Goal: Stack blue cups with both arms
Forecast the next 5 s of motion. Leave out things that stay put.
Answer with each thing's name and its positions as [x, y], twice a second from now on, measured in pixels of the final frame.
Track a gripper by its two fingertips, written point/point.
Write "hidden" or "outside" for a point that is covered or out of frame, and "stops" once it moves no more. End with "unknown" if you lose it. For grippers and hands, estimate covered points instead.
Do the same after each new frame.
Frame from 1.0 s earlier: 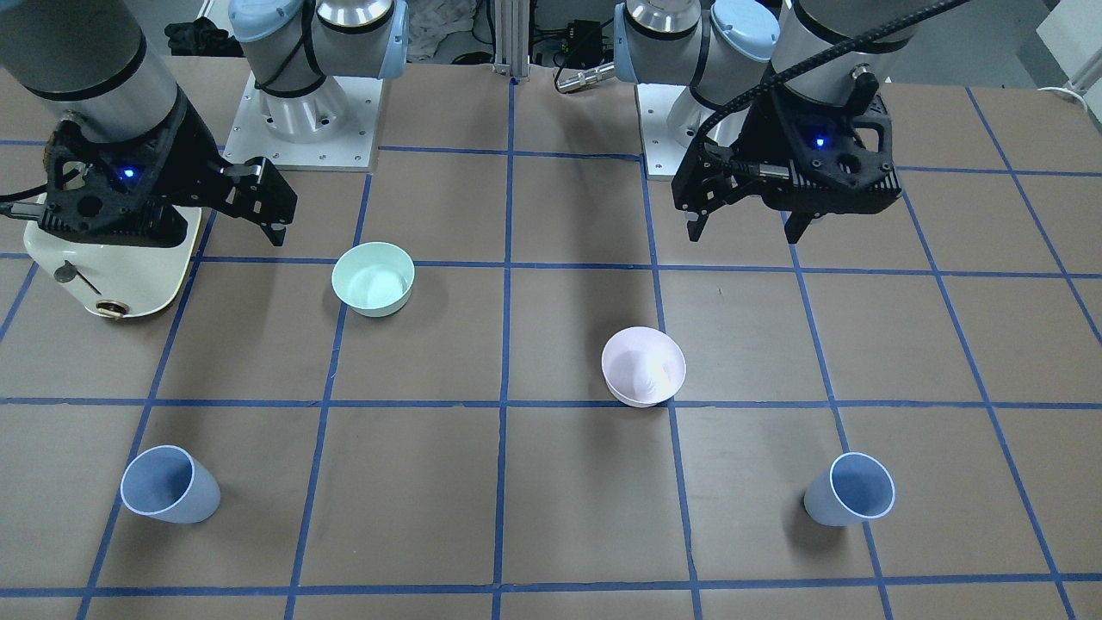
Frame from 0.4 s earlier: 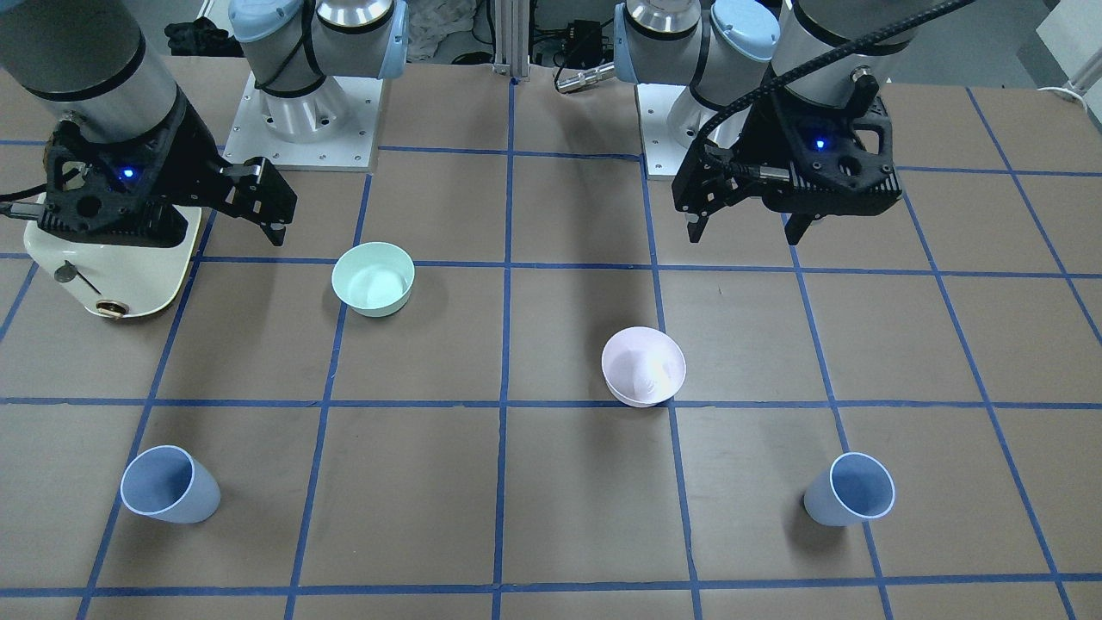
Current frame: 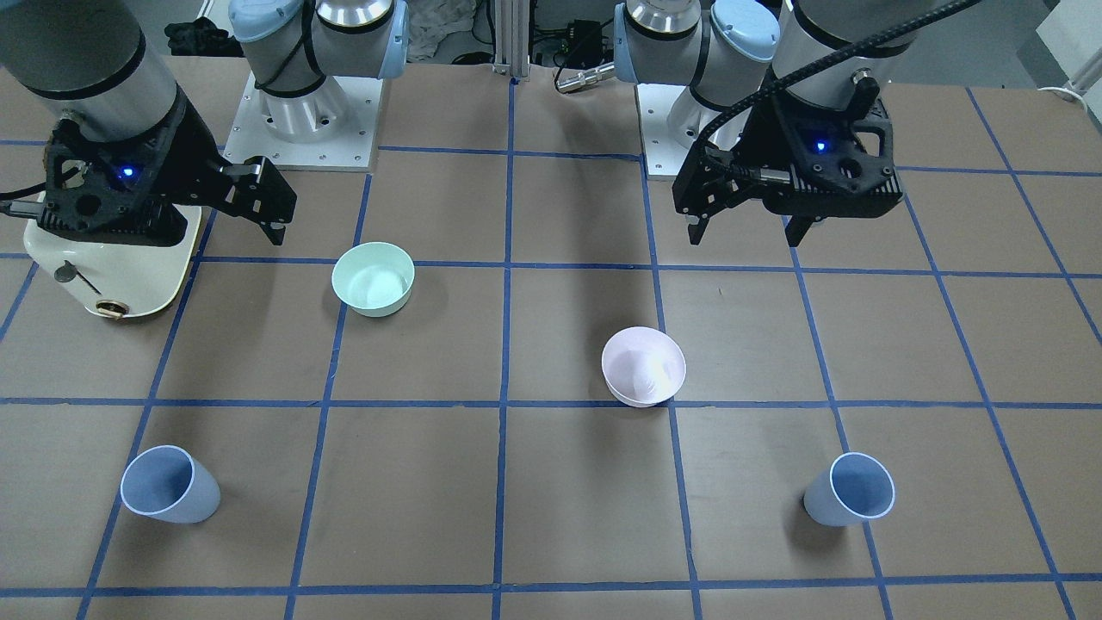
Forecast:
blue cup: [849, 489] [849, 489] [849, 489] [849, 489] [848, 491] [839, 504] [772, 517] [660, 518] [547, 520] [497, 522] [488, 525]
robot's left gripper: [783, 243]/[694, 242] [794, 274]/[705, 274] [828, 409]/[750, 414] [858, 473]/[787, 476] [844, 489]/[800, 492] [823, 505]/[820, 505] [676, 539]/[672, 539] [501, 530]/[497, 530] [472, 514]/[469, 514] [492, 514]/[457, 514] [541, 474]/[457, 475]
robot's right gripper: [278, 238]/[188, 233] [278, 238]/[188, 232] [275, 235]/[183, 229] [271, 230]/[179, 225] [253, 238]/[158, 232] [154, 347]/[62, 337] [129, 461]/[41, 453] [150, 480]/[68, 475] [158, 484]/[80, 479] [160, 484]/[100, 480] [135, 483]/[130, 483]

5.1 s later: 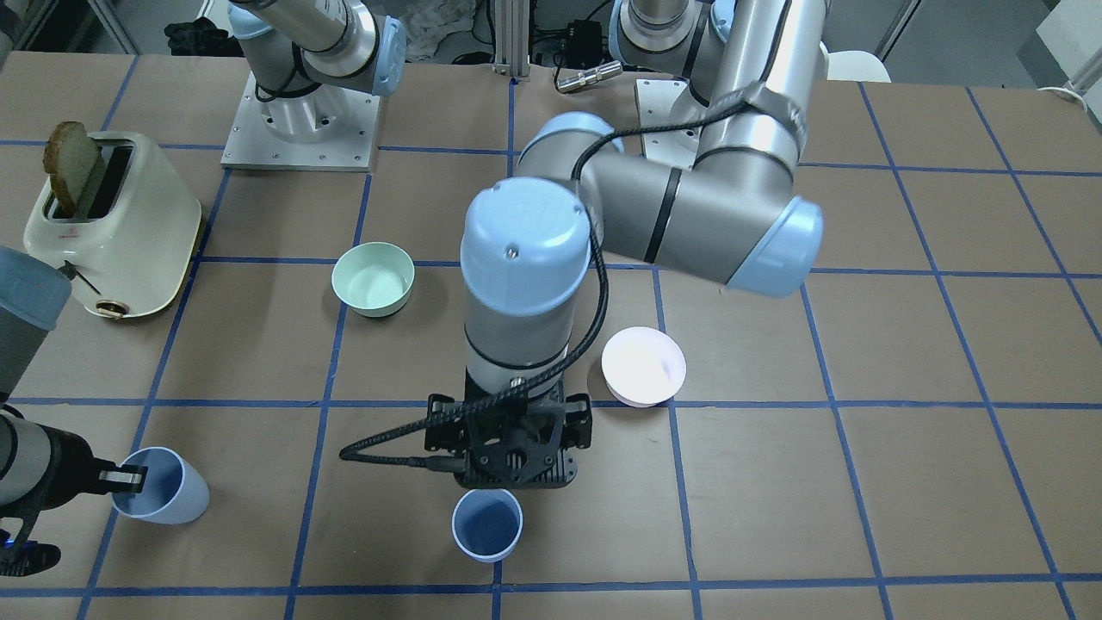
blue cup: [162, 486] [227, 475] [291, 463] [361, 464] [434, 470] [458, 490] [480, 512] stops
robot's left gripper: [553, 457]/[468, 459] [669, 299]/[576, 301] [721, 239]/[637, 240] [768, 250]/[682, 249] [774, 245]/[690, 245] [773, 239]/[689, 238] stops
robot's right gripper: [133, 483]/[129, 483] [122, 475]/[118, 475] [242, 454]/[238, 453] [372, 435]/[368, 433] [420, 459]/[416, 457] [446, 472]/[443, 470] [453, 484]/[446, 480] [460, 491]/[413, 465] [401, 416]/[322, 389] [327, 326]/[244, 306] [302, 245]/[218, 229]

